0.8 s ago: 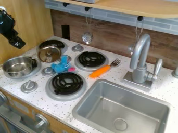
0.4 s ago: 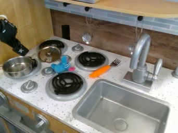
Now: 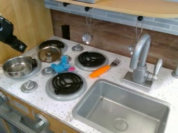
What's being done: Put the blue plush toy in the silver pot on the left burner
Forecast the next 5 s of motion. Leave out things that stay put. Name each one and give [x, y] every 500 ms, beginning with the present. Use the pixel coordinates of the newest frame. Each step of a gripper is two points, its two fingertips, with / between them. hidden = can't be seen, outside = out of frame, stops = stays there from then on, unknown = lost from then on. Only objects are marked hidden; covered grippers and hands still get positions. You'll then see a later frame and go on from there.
blue plush toy: [62, 66] [62, 66] [62, 66] [62, 66] [62, 66] [63, 66] [64, 66] [65, 66] [56, 56] [45, 44] [31, 37]
black robot gripper: [24, 51]/[22, 48] [20, 48]/[26, 46] [15, 46]/[30, 43] [23, 50]/[41, 48] [40, 58]/[55, 58] [53, 65]/[67, 67] [56, 67]/[68, 68] [59, 69]/[68, 70] [50, 59]/[59, 61] [37, 46]/[48, 48] [23, 39]/[34, 42]

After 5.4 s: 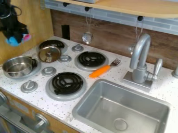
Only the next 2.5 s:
blue plush toy: [17, 38] [14, 49] [13, 56] [13, 63] [12, 64] [11, 65]
black robot gripper: [8, 39]/[19, 43] [5, 49]/[15, 53] [3, 55]/[15, 58] [0, 61]/[16, 63] [2, 61]/[18, 63] [4, 59]/[21, 61]

